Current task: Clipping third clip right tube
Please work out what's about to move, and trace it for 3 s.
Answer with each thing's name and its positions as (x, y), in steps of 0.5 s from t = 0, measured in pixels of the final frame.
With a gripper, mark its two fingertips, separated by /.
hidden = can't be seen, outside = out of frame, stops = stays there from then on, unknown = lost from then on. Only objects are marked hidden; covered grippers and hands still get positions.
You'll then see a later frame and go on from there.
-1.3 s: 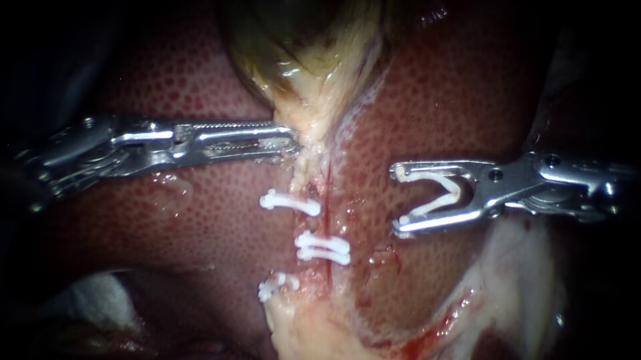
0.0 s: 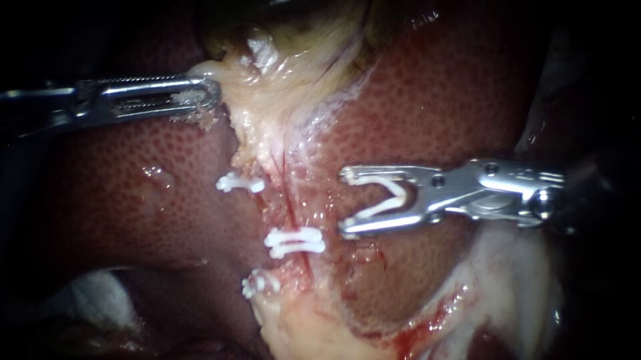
white surgical clip: (379, 196) (312, 208) (298, 229) (295, 215) (292, 204) (293, 199) (294, 194)
right gripper: (340, 173)/(340, 230) (289, 187)/(276, 236) (268, 212)/(263, 260) (265, 198)/(259, 245) (263, 190)/(255, 231) (261, 191)/(255, 215) (259, 190)/(256, 202)

